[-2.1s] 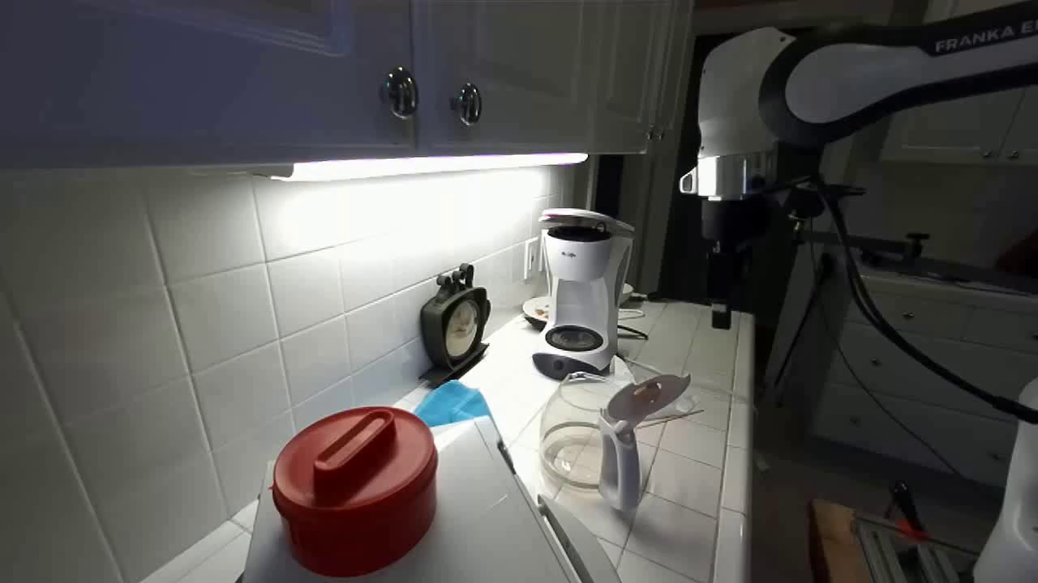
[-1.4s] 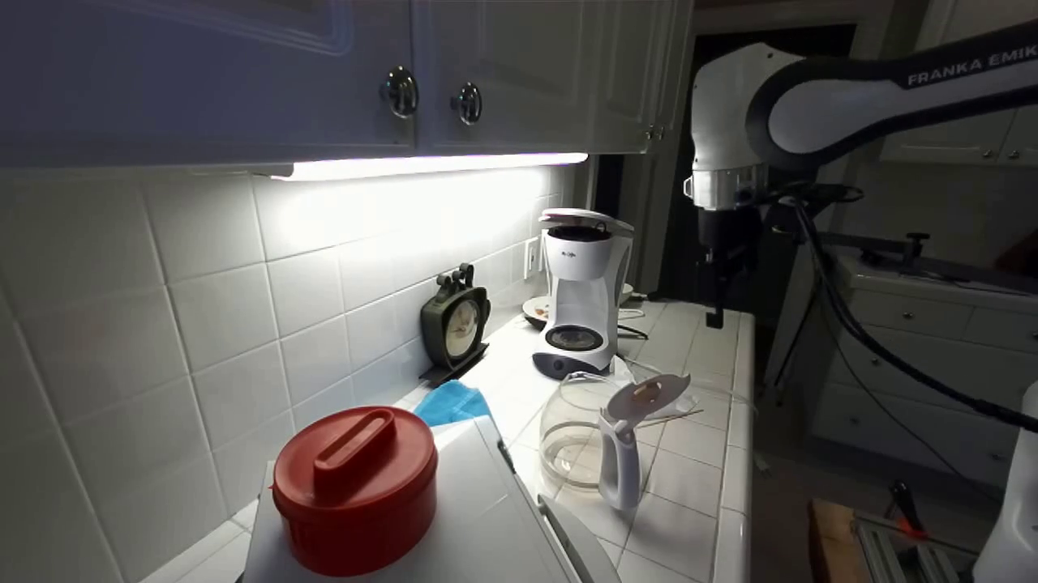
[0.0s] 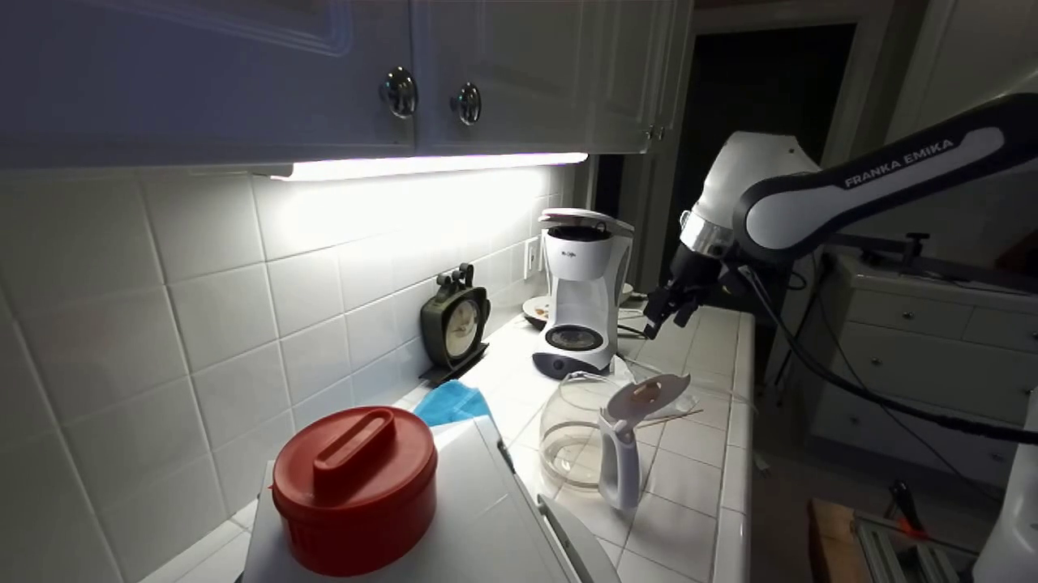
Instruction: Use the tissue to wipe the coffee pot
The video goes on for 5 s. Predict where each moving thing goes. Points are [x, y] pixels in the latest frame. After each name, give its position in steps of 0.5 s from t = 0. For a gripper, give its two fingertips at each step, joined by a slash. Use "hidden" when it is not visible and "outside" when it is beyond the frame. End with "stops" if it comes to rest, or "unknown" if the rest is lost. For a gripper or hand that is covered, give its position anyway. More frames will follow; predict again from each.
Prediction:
gripper: [678, 324]/[650, 335] [680, 347]/[651, 357] [658, 355]/[630, 364] [654, 374]/[626, 384] [658, 388]/[631, 400] [651, 400]/[639, 406] [646, 397]/[644, 398] [657, 372]/[639, 383] [665, 372]/[637, 391] [661, 384]/[645, 394] [652, 377]/[651, 377]

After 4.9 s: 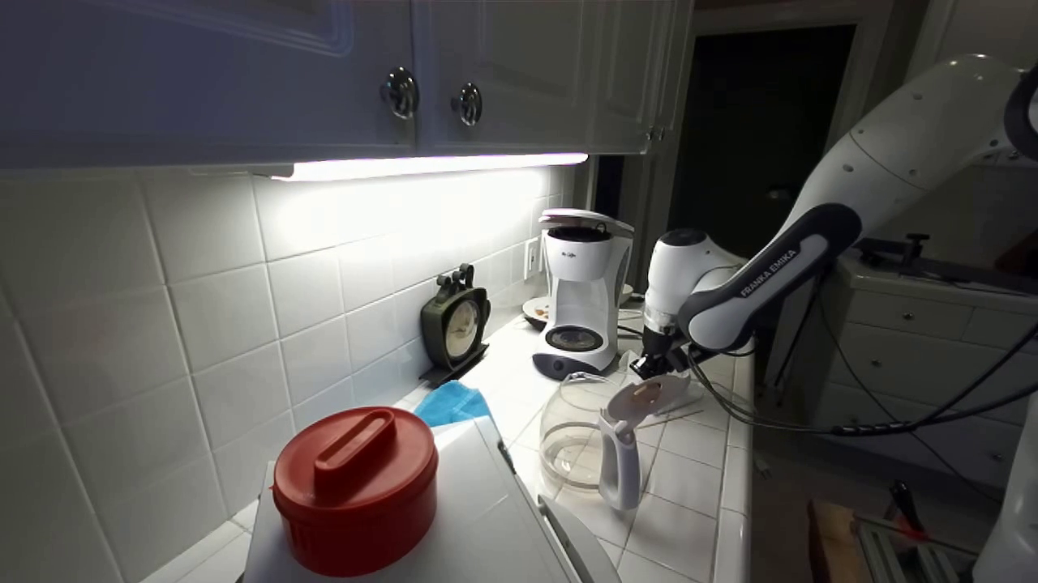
white tissue: [657, 389] [653, 363] [648, 362] [650, 398] [650, 406] [650, 406] [650, 406] [644, 404] [638, 400] [627, 384] [616, 348]
gripper: [655, 386]/[650, 388] [652, 339]/[652, 340] [646, 334]/[646, 334] [654, 372]/[646, 376] [644, 379]/[621, 387] [654, 395]/[627, 407] [657, 404]/[632, 420] [651, 415]/[633, 428] [640, 415]/[634, 419] [635, 396]/[634, 396] [629, 360]/[629, 360]

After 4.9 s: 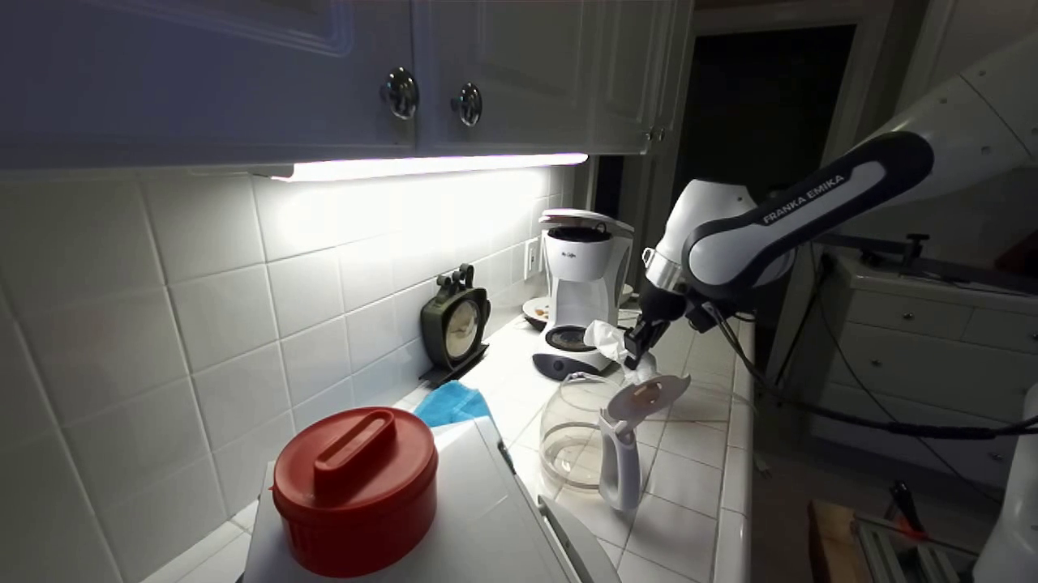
white tissue: [618, 350] [606, 338] [594, 325] [594, 338] [595, 350] [595, 353] [594, 363] [594, 364] [590, 361] [585, 358] [579, 361]
gripper: [631, 365]/[630, 365] [618, 336]/[617, 337] [610, 345]/[610, 345] [614, 360]/[614, 360] [615, 369]/[615, 370] [615, 371]/[615, 371] [615, 382]/[615, 382] [616, 383]/[616, 383] [613, 380]/[613, 380] [605, 377]/[605, 377] [599, 377]/[598, 378]

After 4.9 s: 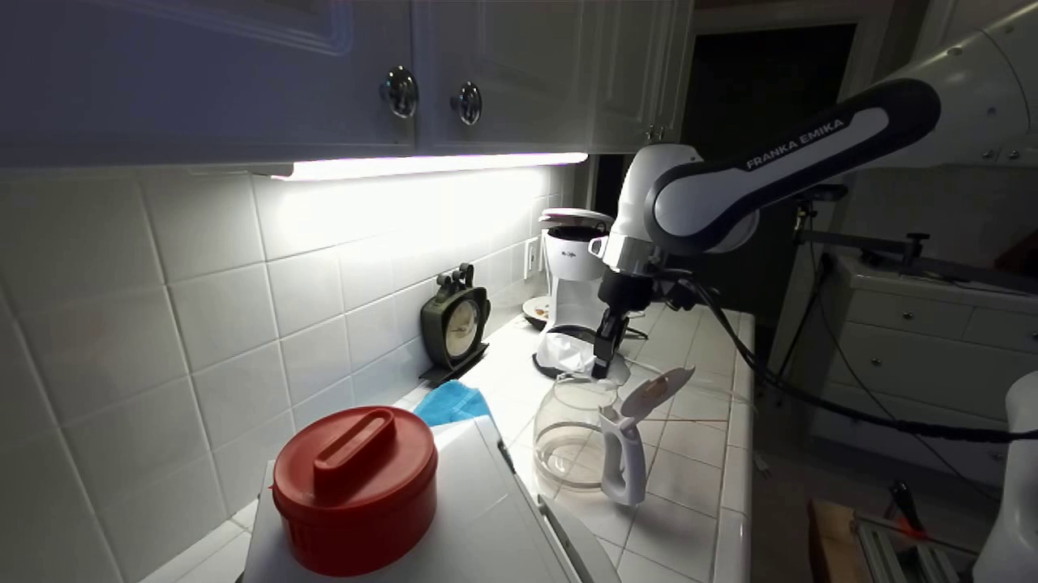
white tissue: [579, 358] [579, 368] [572, 372] [562, 373] [553, 382] [542, 389] [537, 397] [537, 398] [545, 397] [557, 406] [567, 395]
gripper: [600, 376]/[599, 377] [600, 384]/[600, 385] [597, 385]/[597, 385] [582, 388]/[582, 389] [568, 399]/[568, 399] [558, 401]/[558, 401] [557, 409]/[557, 409] [558, 408]/[558, 409] [569, 406]/[569, 406] [589, 410]/[589, 410] [595, 400]/[595, 401]

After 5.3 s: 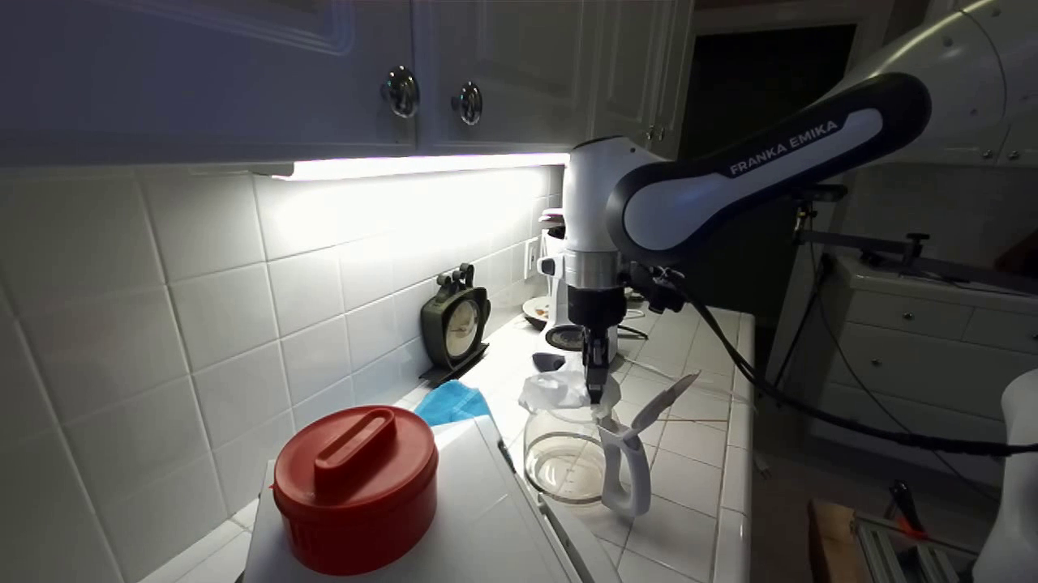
white tissue: [566, 394] [566, 386] [560, 380] [553, 380] [545, 382] [535, 387] [526, 390] [527, 391] [537, 393] [549, 380] [551, 375]
gripper: [594, 399]/[594, 400] [590, 395]/[590, 395] [582, 389]/[582, 389] [576, 391]/[576, 391] [562, 391]/[561, 391] [550, 396]/[549, 396] [542, 399]/[541, 400] [545, 405]/[545, 405] [556, 405]/[556, 406] [570, 384]/[570, 385] [572, 377]/[572, 378]

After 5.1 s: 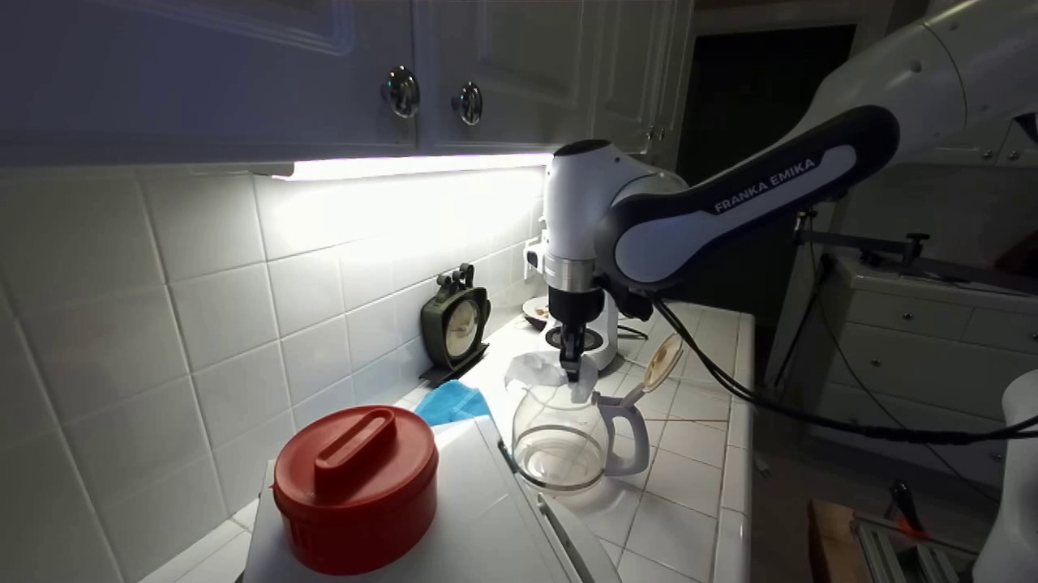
white tissue: [551, 374] [544, 370] [541, 372] [538, 378] [531, 383] [541, 378] [551, 374] [560, 381] [567, 398] [569, 416] [566, 423]
gripper: [572, 377]/[572, 377] [566, 375]/[565, 376] [562, 383]/[562, 384] [555, 396]/[554, 397] [552, 397]/[552, 397] [577, 396]/[577, 396] [582, 387]/[582, 388] [589, 380]/[589, 380] [600, 406]/[600, 407] [601, 422]/[601, 423] [590, 426]/[594, 432]

